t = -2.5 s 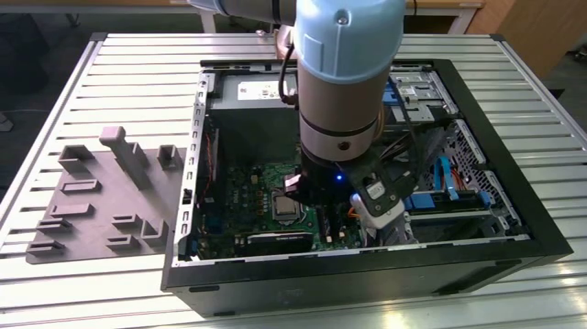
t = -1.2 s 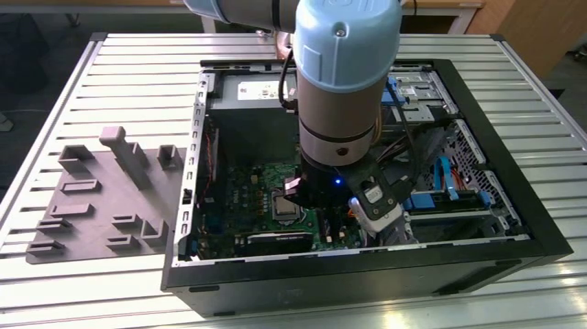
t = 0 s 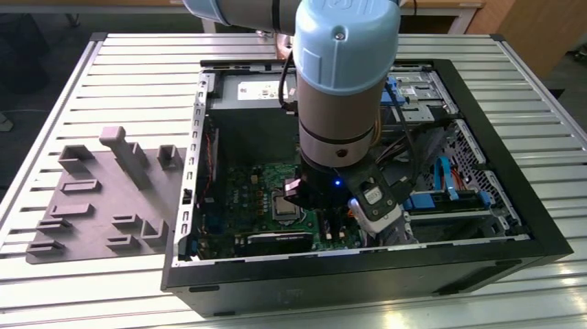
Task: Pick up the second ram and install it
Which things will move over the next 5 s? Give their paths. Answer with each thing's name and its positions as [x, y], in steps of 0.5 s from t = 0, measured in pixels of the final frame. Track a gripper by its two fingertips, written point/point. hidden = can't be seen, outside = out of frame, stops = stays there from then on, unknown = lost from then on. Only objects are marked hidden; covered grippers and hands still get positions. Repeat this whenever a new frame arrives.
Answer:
gripper: [329, 217]/[328, 217] [329, 217]/[328, 217] [329, 217]/[328, 217] [329, 215]/[329, 215] [330, 213]/[330, 213] [330, 210]/[330, 210] [330, 210]/[330, 210] [330, 210]/[330, 210] [330, 207]/[329, 207] [329, 203]/[329, 203] [328, 199]/[328, 199]

